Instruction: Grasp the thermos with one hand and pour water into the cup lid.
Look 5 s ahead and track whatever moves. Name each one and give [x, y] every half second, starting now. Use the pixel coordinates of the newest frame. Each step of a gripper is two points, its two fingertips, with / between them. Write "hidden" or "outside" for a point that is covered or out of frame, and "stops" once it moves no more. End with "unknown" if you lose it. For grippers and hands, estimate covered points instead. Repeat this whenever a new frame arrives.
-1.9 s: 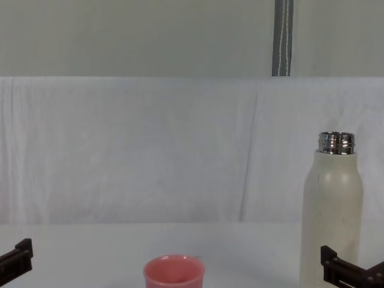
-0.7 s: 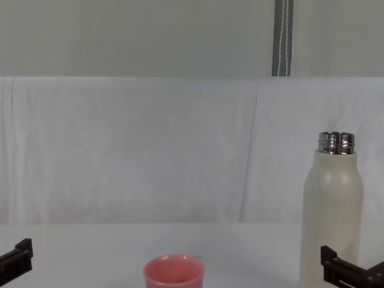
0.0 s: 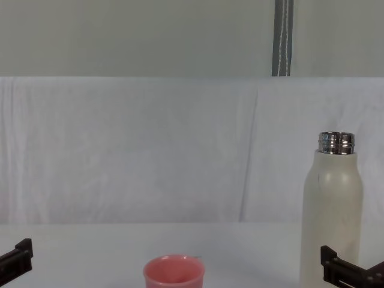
cream thermos with steel neck: [332, 222] [332, 222] [332, 222] [332, 222] [332, 222] [332, 222] [330, 222] [328, 222] [329, 217] [332, 209] [335, 201]
robot's right gripper: [323, 246]/outside [336, 244]/outside [332, 232]/outside [321, 225]/[375, 226] [316, 221]/[368, 223] [306, 216]/[357, 217] [296, 218]/[345, 218] [293, 217]/[341, 216] [294, 217]/[341, 216] [295, 217]/[341, 216] [299, 201]/[346, 189]

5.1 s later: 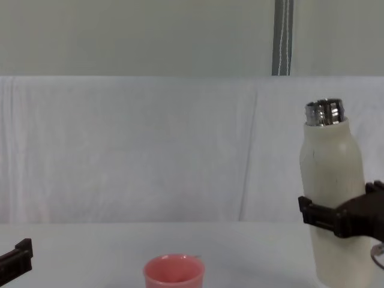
cream thermos with steel neck: [335, 199] [324, 170] [307, 164] [281, 192] [276, 217] [280, 229] [283, 229] [282, 223] [280, 221] [278, 221] [276, 220]
robot's right gripper: [300, 196]/[347, 182] [297, 169]/[341, 141] [273, 176]/[307, 132] [258, 213]/[282, 161] [255, 243]/[273, 188] [261, 254]/[274, 199] [266, 252]/[276, 197] [267, 246]/[275, 191] [265, 244]/[271, 189] stops

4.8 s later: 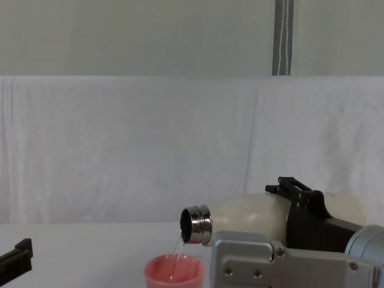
cream thermos with steel neck: [276, 220] [277, 220] [278, 219] [277, 215] [277, 210] [277, 206] [281, 202] [292, 196] [310, 191] [329, 191] [353, 201]
robot's right gripper: [263, 244]/[268, 188] [264, 243]/[269, 188] [264, 243]/[269, 188] [261, 240]/[269, 184] [258, 232]/[271, 177] [259, 231]/[273, 176] [262, 228]/[276, 173] [271, 212]/[298, 164] [281, 198]/[319, 160] [294, 195]/[338, 169] [320, 200]/[367, 187]

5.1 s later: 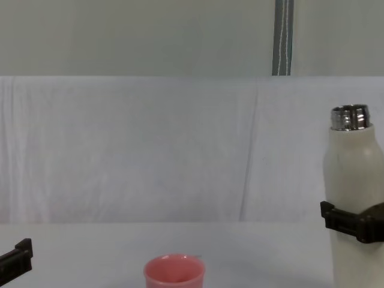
cream thermos with steel neck: [358, 204] [368, 214] [373, 219] [370, 221] [369, 221] [368, 223] stops
robot's right gripper: [322, 202]/[369, 191] [332, 210]/[380, 206] [336, 214]/outside [333, 214]/[381, 213] stops

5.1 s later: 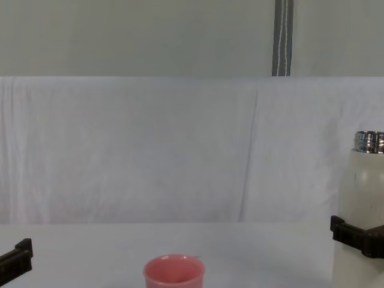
robot's right gripper: [332, 216]/[381, 214] [335, 216]/outside [336, 218]/outside [336, 220]/outside [339, 224]/outside [349, 227]/outside [365, 231]/outside [381, 237]/outside [367, 255]/outside [333, 271]/outside [310, 276]/[365, 268]

